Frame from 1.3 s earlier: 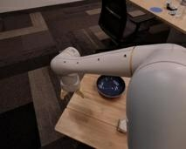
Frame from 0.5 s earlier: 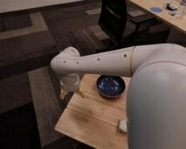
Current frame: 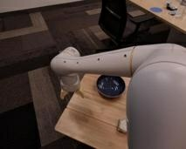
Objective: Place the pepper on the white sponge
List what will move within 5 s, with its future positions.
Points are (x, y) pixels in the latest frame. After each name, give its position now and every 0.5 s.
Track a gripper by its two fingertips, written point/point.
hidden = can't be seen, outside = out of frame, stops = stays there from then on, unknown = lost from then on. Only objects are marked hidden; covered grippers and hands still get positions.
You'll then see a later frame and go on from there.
robot's right gripper: (64, 99)/(82, 97) (64, 99)/(82, 97) (64, 99)/(82, 97) (64, 99)/(82, 97) (64, 99)/(82, 97) (64, 99)/(82, 97) (78, 94)/(96, 95) (99, 91)/(117, 94) (105, 93)/(124, 97) (138, 103)/(157, 113) (141, 105)/(160, 116)

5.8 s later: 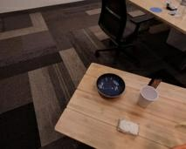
orange-red pepper: (180, 147) (180, 147) (180, 147) (179, 147) (170, 147) (149, 145) (143, 134) (132, 128) (126, 126) stops
robot's right gripper: (176, 129)/outside (177, 132)/outside (175, 136)/outside (173, 141)/outside (167, 147)/(168, 147) (141, 136)/(143, 137) (140, 129)/(142, 130) (120, 122)/(121, 122) (118, 123)/(120, 123) stops

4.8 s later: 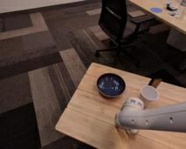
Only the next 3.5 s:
robot's right gripper: (119, 123)/(120, 124) (119, 123)/(120, 124) (115, 123)/(124, 124) (109, 122)/(130, 126) stops

